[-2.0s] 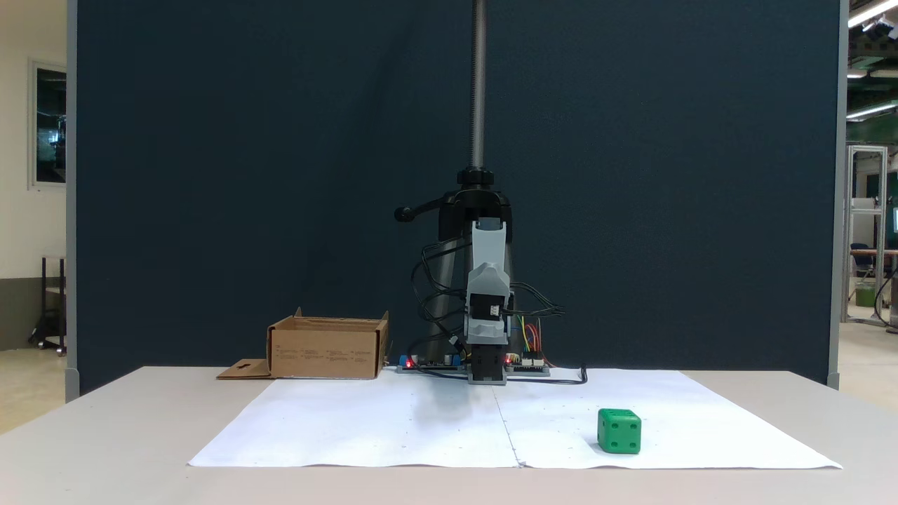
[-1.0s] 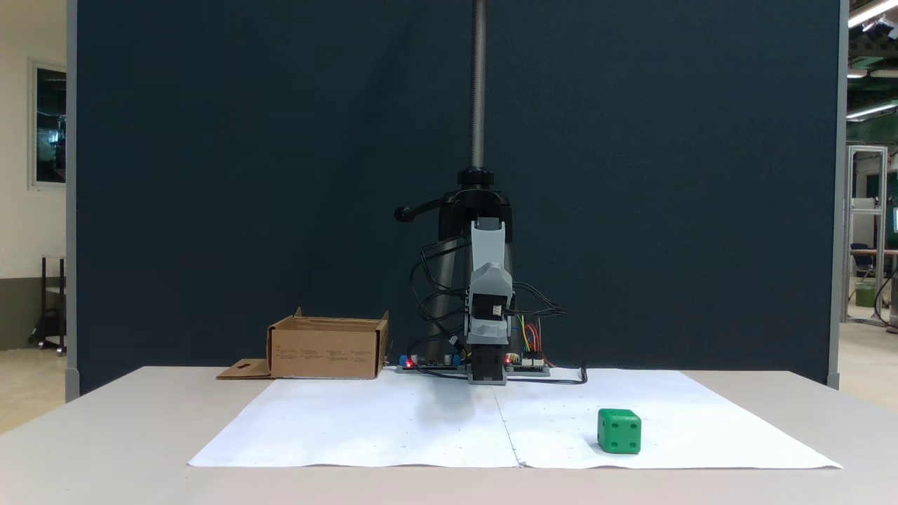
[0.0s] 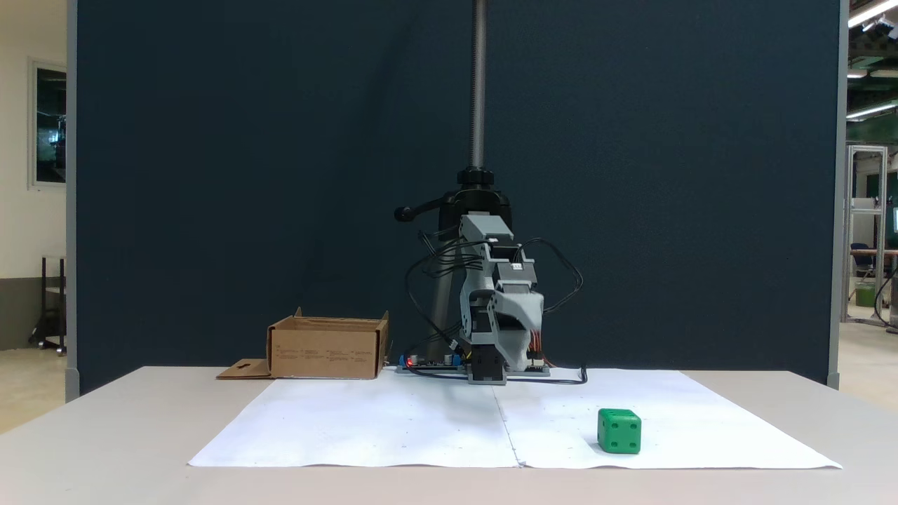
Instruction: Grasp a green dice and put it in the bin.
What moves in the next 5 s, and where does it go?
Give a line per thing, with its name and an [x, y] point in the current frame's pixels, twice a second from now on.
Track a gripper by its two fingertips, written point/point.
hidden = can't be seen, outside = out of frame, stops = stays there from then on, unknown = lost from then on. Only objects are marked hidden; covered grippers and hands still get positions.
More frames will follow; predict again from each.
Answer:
green dice: [619, 431] [619, 431] [619, 431] [619, 431] [619, 431] [619, 431] [618, 430] [617, 429] [616, 428] [567, 386] [519, 344]
gripper: [545, 324]/[534, 355] [538, 359]/[529, 374] [528, 368]/[529, 371] [575, 373]/[572, 373] [623, 395]/[614, 394] [631, 423]/[620, 417] [637, 444]/[624, 433] [638, 460]/[625, 446] [641, 460]/[629, 449] [635, 458]/[628, 450] [541, 383]/[547, 384]

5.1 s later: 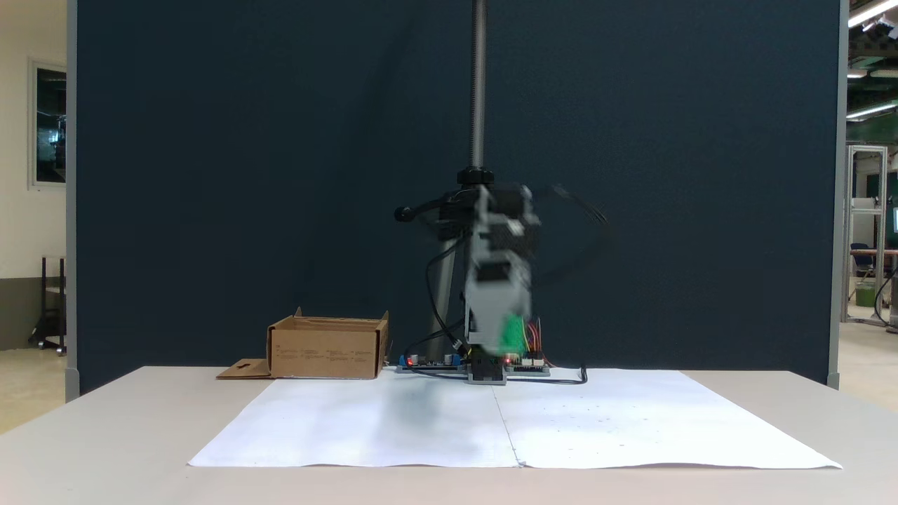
green dice: [509, 335] [385, 287] [340, 272] [335, 293] hidden hidden hidden hidden hidden hidden hidden
gripper: [499, 357]/[511, 361] [332, 276]/[353, 287] [303, 264]/[320, 275] [303, 288]/[319, 296] [306, 312]/[323, 319] [295, 314]/[328, 327] [259, 238]/[281, 269] [290, 172]/[303, 218] [435, 216]/[443, 264] [501, 286]/[502, 330] [495, 314]/[497, 357]

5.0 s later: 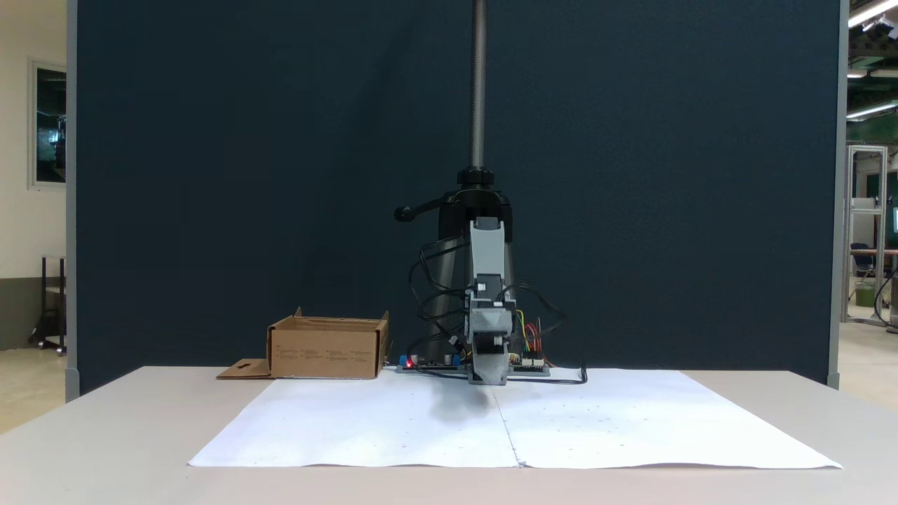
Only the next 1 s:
gripper: [495, 314]/[497, 357] [485, 268]/[488, 316] [487, 260]/[489, 308]

